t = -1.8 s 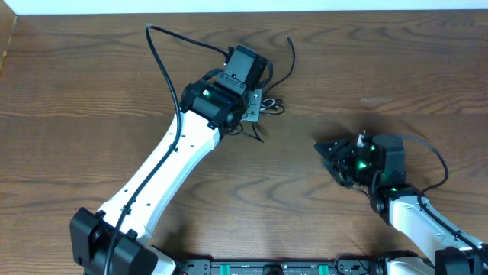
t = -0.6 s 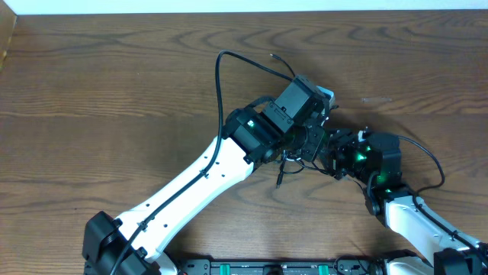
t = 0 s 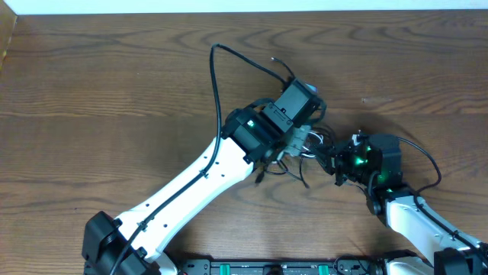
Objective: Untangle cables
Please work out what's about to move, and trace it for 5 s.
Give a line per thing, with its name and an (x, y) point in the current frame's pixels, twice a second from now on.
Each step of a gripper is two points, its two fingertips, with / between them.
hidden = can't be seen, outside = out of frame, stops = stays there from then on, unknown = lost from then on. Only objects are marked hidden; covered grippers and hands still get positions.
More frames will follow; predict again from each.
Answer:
white cable: (302, 145) (295, 124) (279, 138) (290, 145) (296, 147) (302, 150) (301, 148) (287, 140) (280, 136) (283, 138) (286, 141)
long black cable: (291, 154) (278, 137) (272, 147) (282, 155) (292, 157) (302, 158) (298, 154) (281, 148) (268, 144) (271, 144) (279, 145)
black cable: (302, 130) (294, 122) (297, 130) (299, 133) (305, 135) (311, 137) (312, 140) (300, 134) (292, 130) (294, 131) (296, 132)
robot's left gripper: (290, 126)/(291, 127) (230, 103)/(232, 103) (199, 97)/(235, 101) (240, 129)/(269, 152) (271, 148)/(289, 183) (275, 133)/(292, 169) (259, 134)/(260, 135) (248, 116)/(249, 117) (244, 116)/(246, 116) (284, 137)/(285, 138) (319, 157)/(320, 158)
robot's right gripper: (311, 148)/(311, 148) (313, 125)/(313, 125) (306, 141)/(306, 141) (307, 138)/(307, 138) (311, 136)/(311, 136) (309, 132)/(309, 132) (312, 131)/(312, 131) (315, 132)/(314, 134) (313, 135)/(312, 142) (315, 139)/(315, 150) (316, 141)/(319, 157)

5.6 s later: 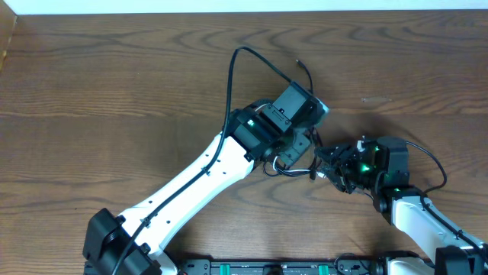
white cable: (290, 144) (291, 145) (293, 145) (295, 149) (301, 130) (307, 133) (313, 143) (311, 154) (257, 131) (223, 123) (237, 131)
long black cable: (288, 147) (288, 147) (287, 147) (287, 150) (281, 143) (284, 147) (290, 153) (285, 155) (238, 125) (209, 119) (222, 128)
black cable: (300, 133) (300, 133) (300, 133) (303, 138) (301, 126) (304, 128) (309, 135) (311, 142) (281, 128) (235, 129) (242, 137)
robot's left gripper: (286, 129)/(302, 145) (256, 129)/(279, 140) (257, 149)/(279, 155) (268, 151)/(270, 151) (276, 115)/(277, 116) (268, 109)/(269, 110) (284, 121)/(286, 122) (292, 128)/(293, 129) (235, 93)/(236, 93) (208, 83)/(210, 84) (248, 101)/(250, 102)
robot's right gripper: (316, 151)/(321, 167) (317, 151)/(322, 168) (317, 154)/(323, 171) (317, 154)/(323, 172) (316, 153)/(323, 173) (308, 142)/(315, 156) (309, 129)/(314, 139) (319, 155)/(329, 177) (334, 158)/(344, 182) (332, 151)/(343, 174) (320, 134)/(329, 140)

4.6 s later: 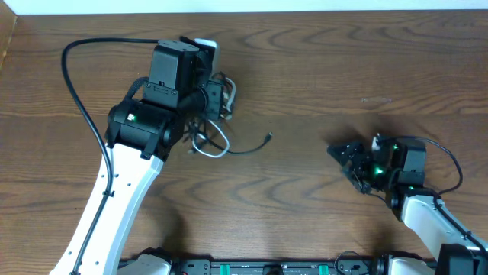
white cable: (218, 122) (241, 134) (264, 145) (287, 157) (290, 150) (301, 147) (310, 145) stops
long black cable: (204, 120) (226, 130) (249, 139) (271, 149) (273, 145) (281, 145) (287, 145) stops
black cable: (225, 130) (246, 139) (267, 147) (287, 156) (292, 149) (299, 145) (304, 141) (306, 141) (306, 142) (304, 145) (303, 147)
robot's left gripper: (214, 86)/(216, 86) (258, 106)/(259, 107) (291, 126)/(293, 127) (297, 129)/(298, 130) (280, 128)/(281, 129) (277, 131)/(279, 132) (280, 139)/(281, 140) (269, 133)/(293, 149) (277, 117)/(302, 136) (289, 113)/(310, 136) (302, 114)/(317, 142)
robot's right gripper: (329, 147)/(341, 167) (314, 135)/(323, 138) (296, 143)/(306, 143) (305, 146)/(305, 146) (301, 135)/(301, 135) (306, 127)/(306, 127) (311, 119)/(311, 119) (312, 117)/(312, 117) (316, 114)/(316, 114) (324, 104)/(324, 104) (328, 99)/(328, 99)

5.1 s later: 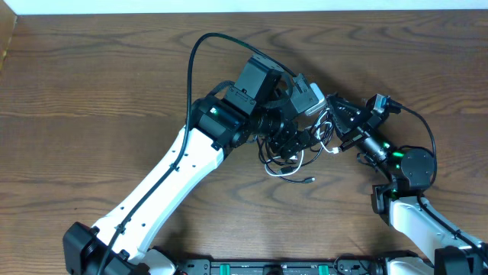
white cable: (309, 145) (305, 148) (307, 148) (304, 149) (300, 150) (298, 151) (310, 156) (312, 158) (303, 152) (294, 147) (285, 146)
long black cable: (288, 146) (286, 147) (287, 147) (285, 146) (282, 145) (281, 145) (290, 149) (288, 144) (269, 133) (251, 125) (235, 125)
black cable: (303, 147) (301, 149) (301, 149) (299, 150) (295, 150) (293, 152) (299, 154) (297, 152) (285, 138) (276, 127) (273, 125)
robot's left gripper: (303, 114)/(317, 142) (312, 120)/(325, 150) (320, 136)/(321, 137) (321, 134)/(322, 136) (310, 128)/(311, 129) (309, 128)/(310, 130) (327, 148)/(327, 149) (300, 126)/(301, 128) (248, 98)/(249, 99) (218, 88)/(219, 89) (192, 90)/(193, 91)
robot's right gripper: (328, 99)/(328, 99) (321, 102)/(321, 102) (320, 103)/(320, 103) (321, 100)/(313, 110) (321, 99)/(310, 121) (314, 107)/(315, 119) (317, 112)/(324, 127) (328, 133)/(341, 155) (328, 142)/(343, 163) (330, 140)/(347, 163) (332, 143)/(349, 167)

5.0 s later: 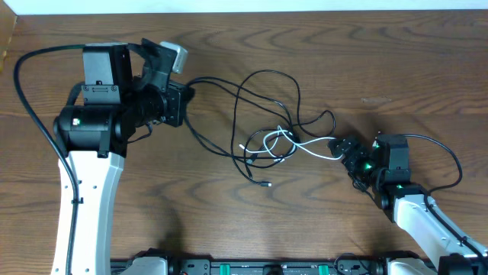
white cable: (285, 146) (279, 143) (280, 144) (280, 147) (278, 151) (231, 144) (225, 140) (228, 138) (231, 139) (234, 139) (237, 140)
long black cable: (235, 125) (206, 123) (177, 125) (163, 127) (142, 135) (114, 137) (122, 136) (152, 128) (163, 126) (174, 125) (185, 124)
black cable: (273, 125) (260, 125) (253, 126) (250, 129) (244, 134) (226, 128) (221, 128) (229, 129) (230, 128) stops
robot's left gripper: (192, 90)/(193, 91) (144, 91)/(145, 91) (97, 103)/(98, 102) (81, 110)/(83, 109) (46, 128)/(47, 126) (18, 147)/(19, 145) (34, 135)/(35, 134) (84, 113)/(86, 112) (107, 111)/(108, 110) (128, 105)/(129, 105) (137, 102)/(139, 101)
robot's right gripper: (332, 143)/(349, 167) (336, 149)/(355, 173) (341, 151)/(361, 175) (345, 151)/(364, 176) (348, 152)/(367, 177) (348, 152)/(367, 177) (339, 146)/(360, 167) (307, 150)/(327, 157) (278, 155)/(301, 147) (266, 158)/(292, 139) (253, 155)/(278, 137)

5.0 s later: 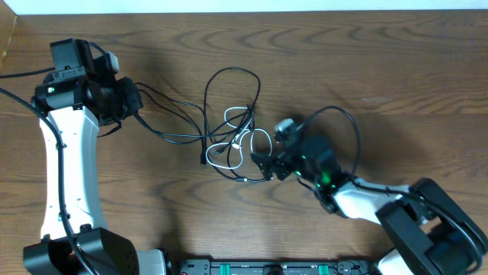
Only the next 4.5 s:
white cable: (237, 140) (236, 140) (238, 140) (255, 136) (330, 122) (390, 136) (445, 143) (471, 126) (474, 116) hidden
long black cable: (185, 124) (185, 124) (185, 124) (185, 125) (192, 121) (187, 123) (177, 124) (180, 123) (201, 124) (213, 123)
black cable: (233, 127) (233, 127) (233, 127) (234, 127) (243, 130) stops
robot's left gripper: (137, 102)/(139, 101) (137, 102)/(138, 101) (137, 102)/(138, 101) (134, 105)/(135, 104) (131, 106)/(133, 105) (122, 108)/(124, 107) (100, 114)/(101, 113) (113, 110)/(114, 109) (146, 99)/(148, 98) (159, 96)/(160, 96)
robot's right gripper: (253, 155)/(278, 137) (239, 161)/(259, 144) (248, 153)/(248, 153) (289, 104)/(289, 104) (410, 108)/(410, 108) outside outside outside outside outside

